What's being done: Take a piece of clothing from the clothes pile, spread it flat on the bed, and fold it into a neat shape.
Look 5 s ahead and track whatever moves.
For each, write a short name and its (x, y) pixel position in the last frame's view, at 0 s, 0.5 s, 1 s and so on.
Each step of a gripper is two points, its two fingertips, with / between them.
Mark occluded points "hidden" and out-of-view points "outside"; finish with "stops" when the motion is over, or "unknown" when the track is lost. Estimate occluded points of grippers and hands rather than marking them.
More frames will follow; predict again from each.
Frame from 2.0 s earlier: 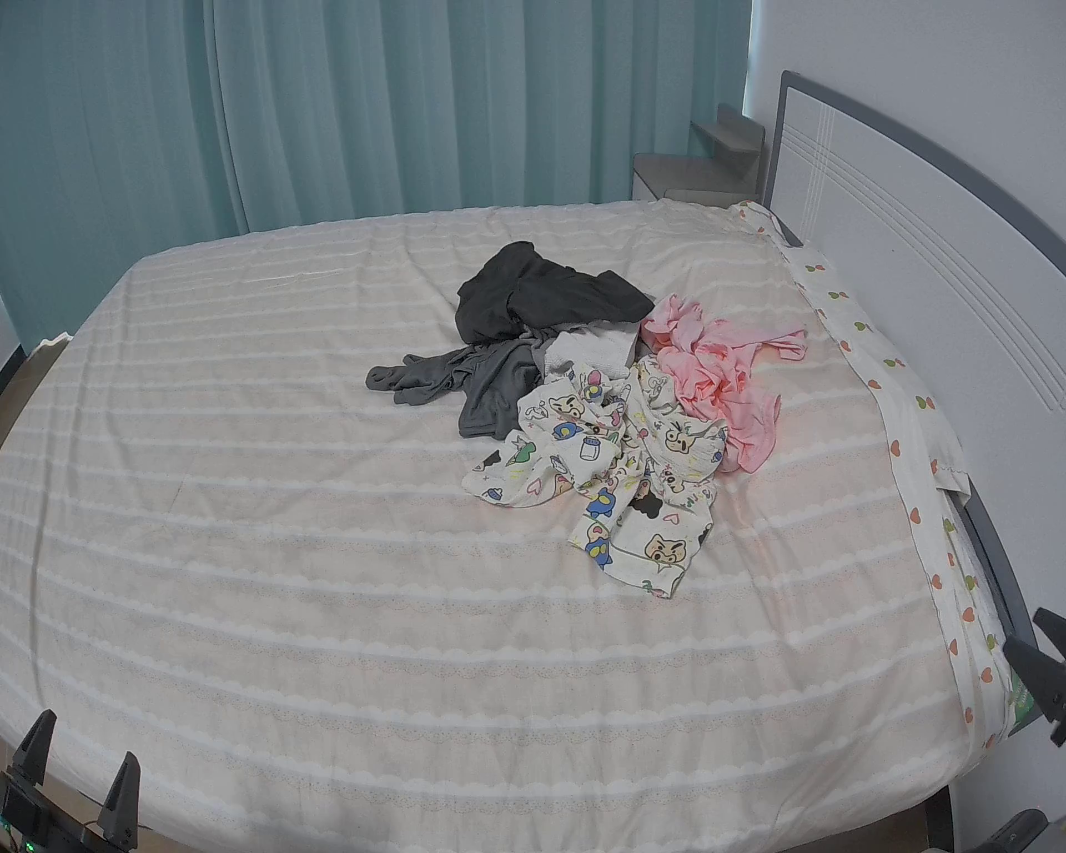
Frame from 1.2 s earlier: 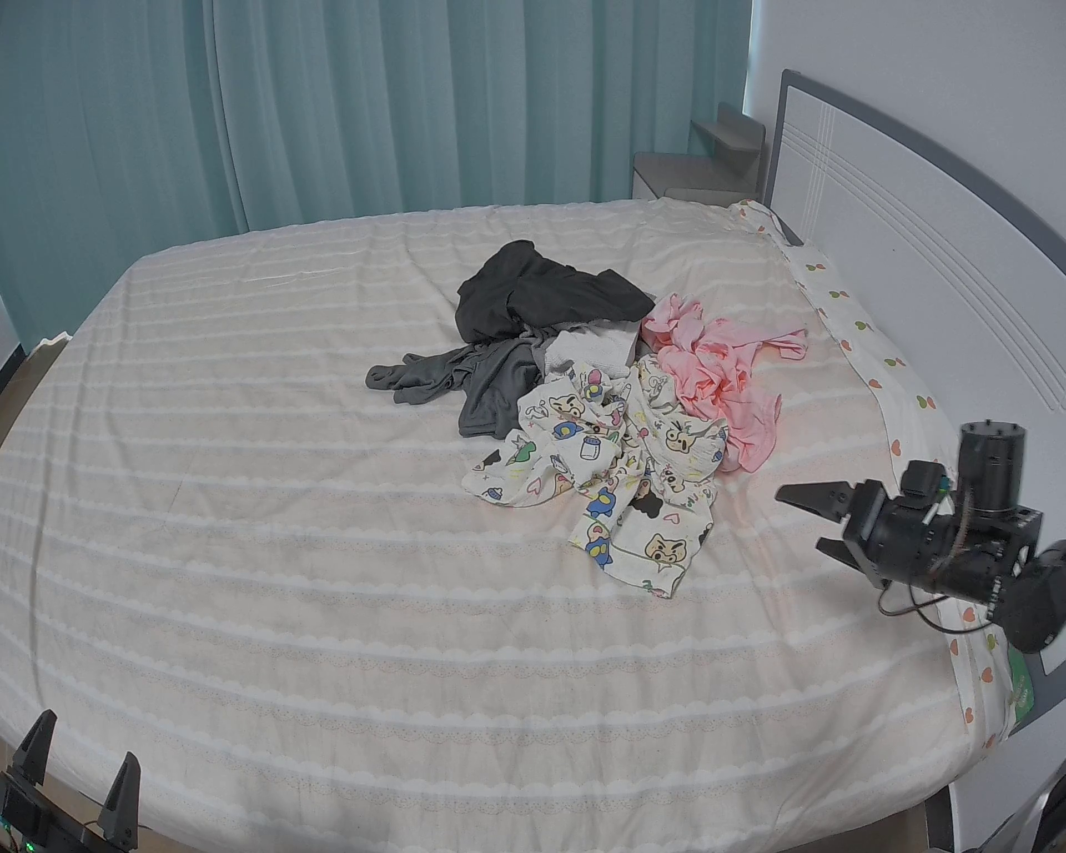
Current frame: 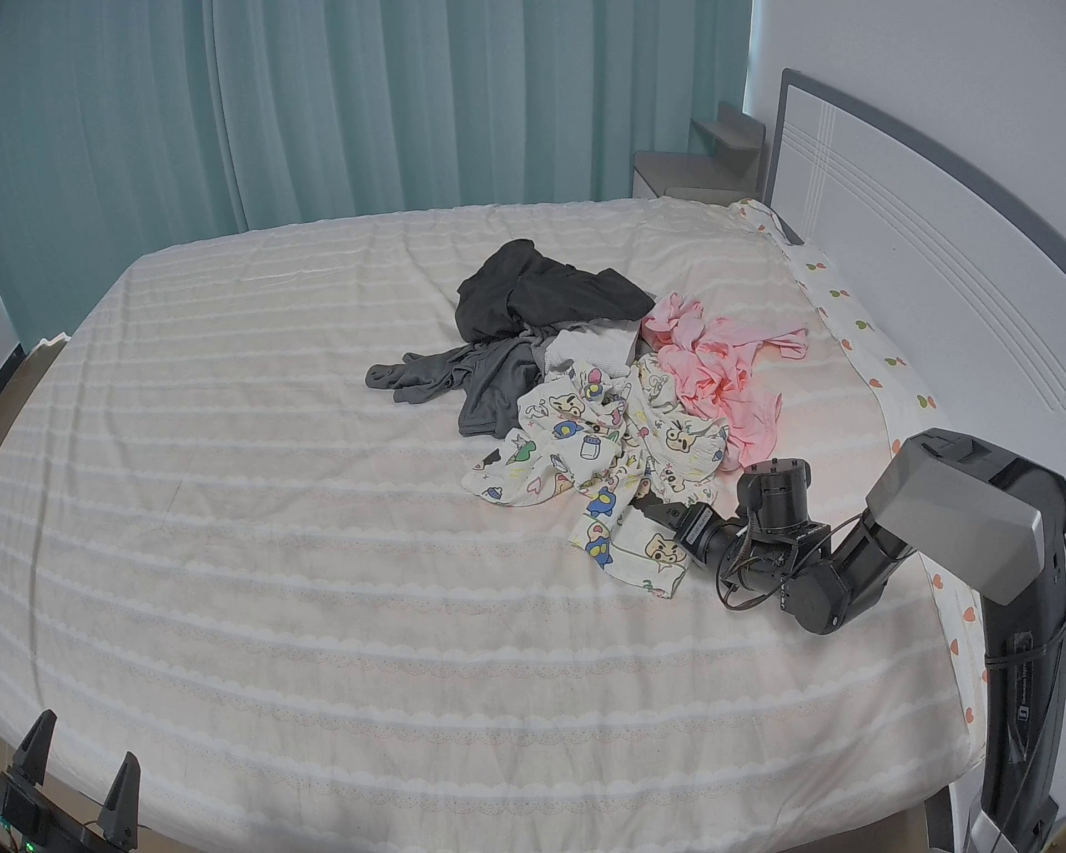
robot's right gripper: (649, 504)/(695, 548) (625, 498)/(673, 540) (633, 531)/(637, 534) (660, 546)/(663, 548) (707, 547)/(710, 549) (748, 524)/(750, 527) (675, 557)/(729, 584) (670, 527)/(727, 547) (669, 532)/(727, 549) (645, 545)/(655, 547) (649, 521)/(652, 522)

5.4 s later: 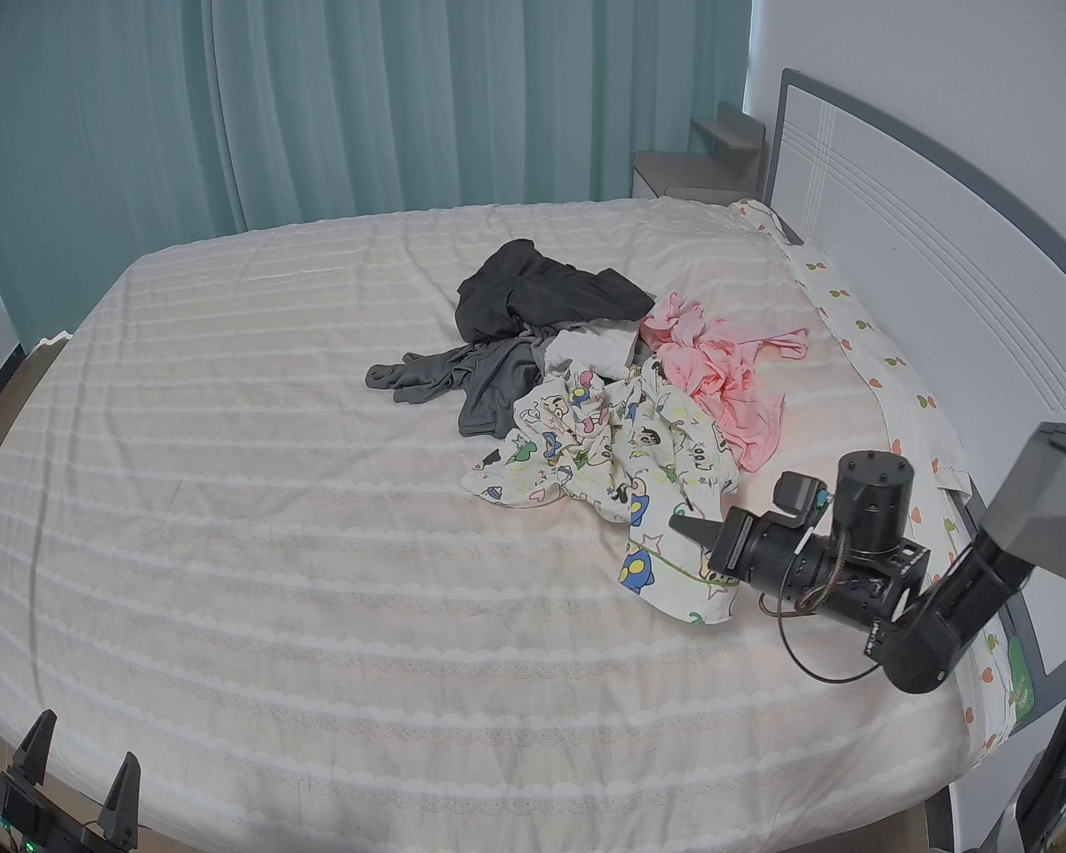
cartoon-print pajama shirt: (626, 471) (661, 463) (696, 468) (718, 426) (702, 409) (692, 403) (690, 404) (696, 403) (703, 410) (710, 402) (717, 382)
robot's left gripper: (51, 718)/(126, 759) (44, 710)/(113, 751) (63, 609)/(108, 708) (295, 686)/(343, 795) (420, 645)/(512, 723) (528, 560)/(662, 579) (550, 530)/(687, 527) (548, 562)/(675, 573) (571, 591)/(691, 606) (567, 626)/(683, 639) (583, 614)/(697, 621)
robot's right gripper: (672, 511)/(675, 512) (730, 401)/(731, 403) (776, 242)/(775, 246) (800, 83)/(798, 90) (756, 46)/(756, 54) (730, 57)/(731, 64) (726, 67)/(728, 74) (734, 63)/(735, 70) (743, 78)/(744, 85) (758, 61)/(759, 68) (769, 37)/(769, 44)

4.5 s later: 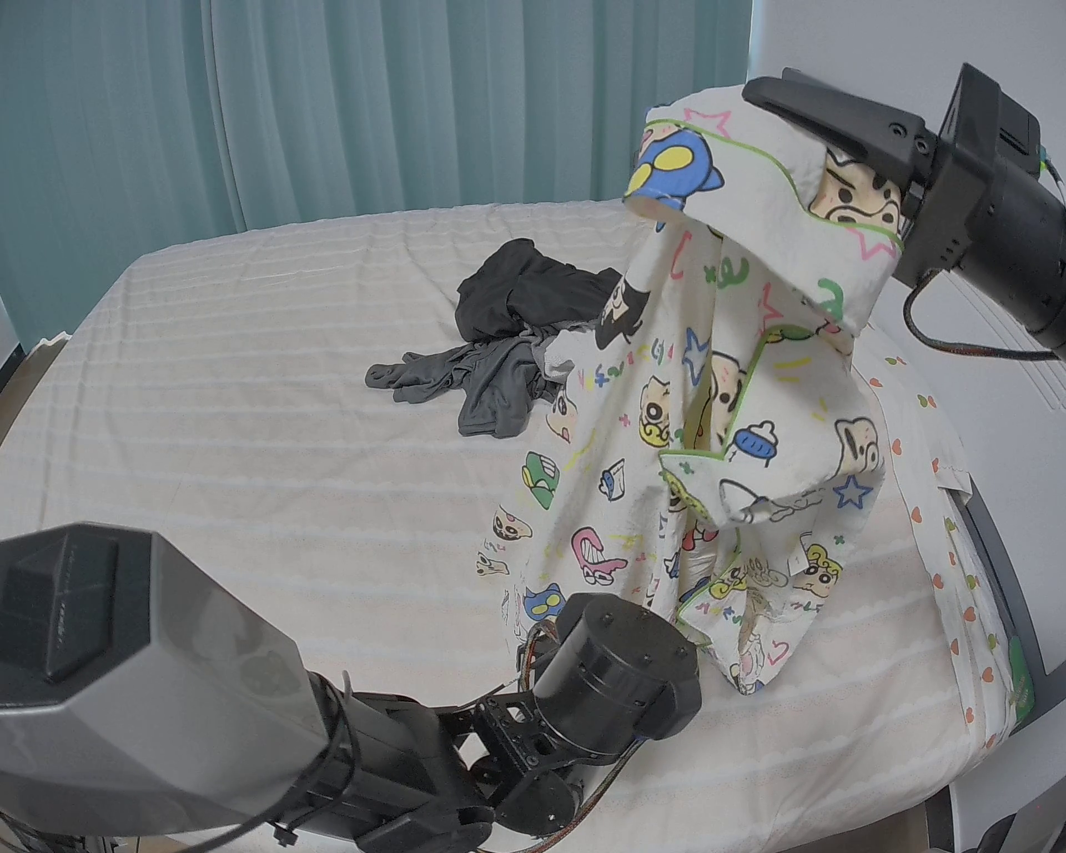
cartoon-print pajama shirt: (710, 402) (717, 382) (725, 369) (743, 385) (779, 440) (688, 430) (641, 357) (643, 373) (644, 388) (635, 374) (629, 390)
robot's left gripper: (567, 626)/(683, 639) (583, 614)/(697, 621) (590, 624)/(701, 632) (639, 628)/(644, 628) (570, 567)/(576, 567) (305, 251)/(310, 248) (213, 151)/(217, 147) (195, 185)/(199, 181) (187, 213)/(191, 209) (163, 217)/(166, 214) (162, 229)/(166, 225)
robot's right gripper: (758, 61)/(759, 68) (769, 37)/(769, 44) (778, 21)/(778, 28) (809, 33)/(810, 40) (889, 137)/(889, 142) (972, 190)/(971, 194) (1010, 149)/(1010, 154) (1026, 130)/(1024, 135) (1038, 120)/(1037, 124) (1037, 134)/(1035, 139) (1032, 141)/(1031, 145)

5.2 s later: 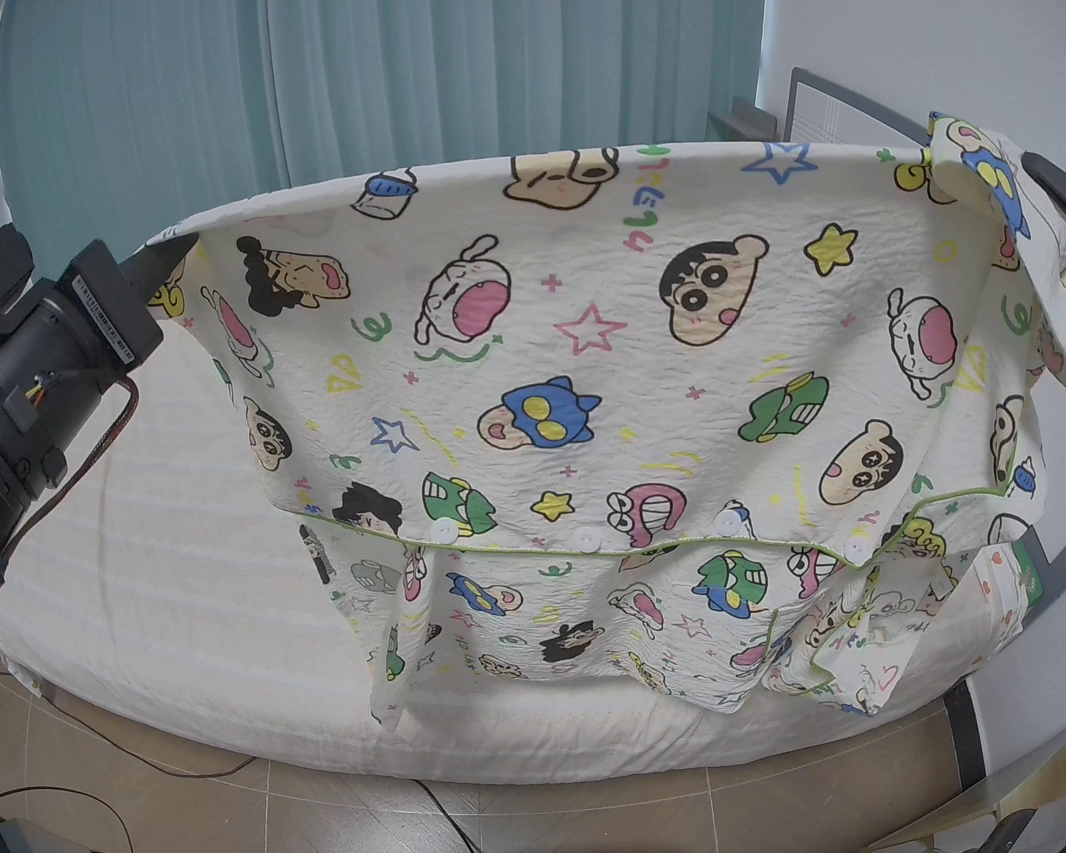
cartoon-print pajama shirt: (630, 410) (631, 410) (632, 410) (632, 410) (625, 411) (618, 411) (611, 412) (600, 415) (594, 419) stops
robot's left gripper: (167, 232)/(171, 228) (182, 237)/(186, 234) (188, 250)/(192, 246) (188, 258)/(192, 255) (171, 260)/(175, 257) (155, 258)/(159, 255) (147, 256)/(150, 253) (134, 244)/(138, 241) (125, 242)/(129, 239) (117, 246)/(120, 242) (113, 268)/(116, 265)
robot's right gripper: (1030, 143)/(1029, 148) (1029, 144)/(1028, 148) (1023, 152)/(1021, 156) (1019, 160)/(1017, 164) (1018, 162)/(1016, 167) (1016, 163)/(1014, 168) (997, 164)/(995, 168) (974, 164)/(972, 169) (970, 156)/(969, 161) (968, 164)/(966, 169) (977, 178)/(976, 183)

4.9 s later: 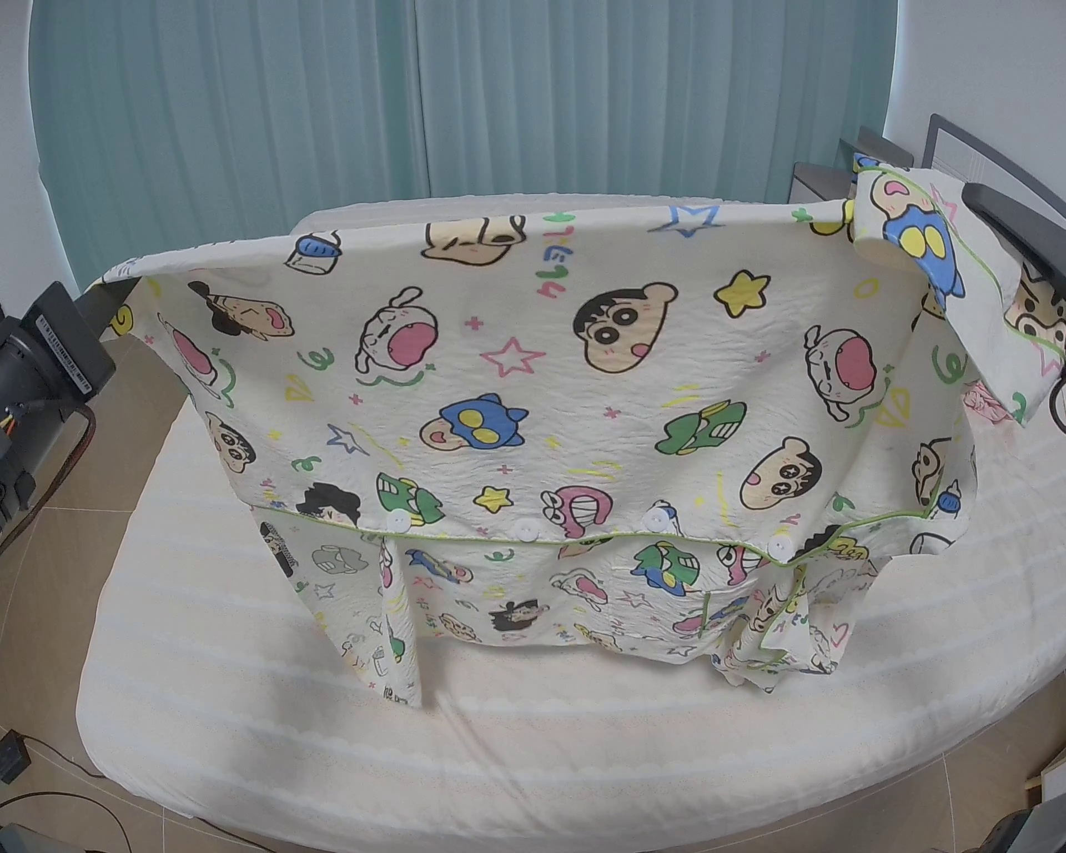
cartoon-print pajama shirt: (588, 425) (591, 405) (575, 471) (575, 583) (574, 573) (573, 563) (562, 588) (550, 584) (546, 589) (546, 611) (546, 611)
robot's left gripper: (116, 269)/(119, 266) (92, 270)/(95, 267) (52, 318)/(54, 315) (80, 435)/(83, 434) (131, 409)/(135, 408) (213, 356)/(217, 355) (273, 384)/(277, 383) (304, 389)/(308, 388) (320, 403)/(325, 401) (269, 404)/(330, 379) (251, 443)/(311, 415)
robot's right gripper: (974, 172)/(972, 177) (1019, 195)/(1016, 199) outside (1022, 376)/(1019, 378) (946, 376)/(946, 378) (881, 332)/(882, 334) (795, 348)/(797, 349) (754, 357)/(756, 359) (718, 370)/(726, 375) (724, 371)/(770, 402) (749, 435)/(790, 470)

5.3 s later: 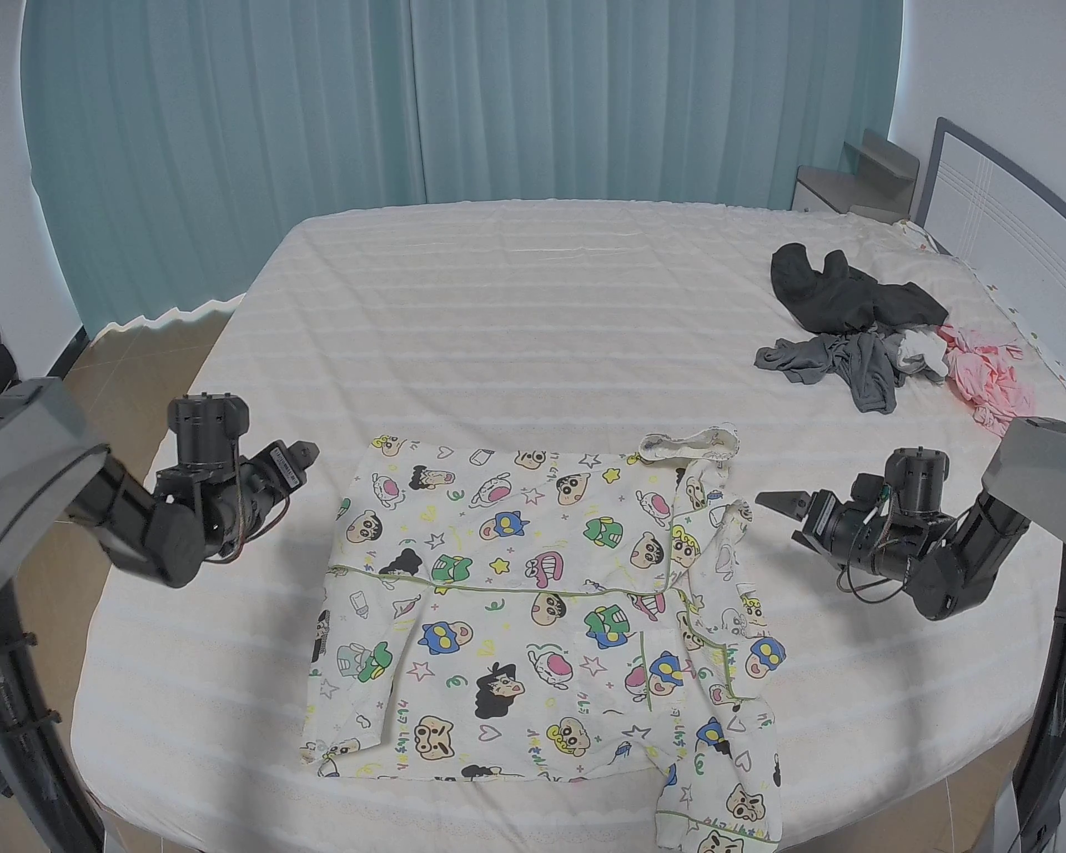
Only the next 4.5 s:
cartoon-print pajama shirt: (546, 611) (546, 611) (546, 611) (546, 611) (547, 611) (556, 611) (569, 611) (582, 609) (590, 608) (591, 608)
robot's left gripper: (251, 490)/(308, 447) (256, 597)/(293, 524) (252, 589)/(288, 514) (251, 589)/(288, 515) (251, 588)/(287, 514) (251, 588)/(286, 513) (250, 591)/(287, 517) (248, 591)/(285, 518) (276, 617)/(319, 548) (335, 690)/(388, 631)
robot's right gripper: (759, 490)/(794, 525) (746, 568)/(771, 599) (737, 557)/(762, 587) (728, 563)/(754, 592) (731, 576)/(732, 578) (765, 559)/(767, 561) (820, 538)/(821, 539) (846, 534)/(847, 536) (858, 527)/(860, 532) (848, 509)/(867, 547)

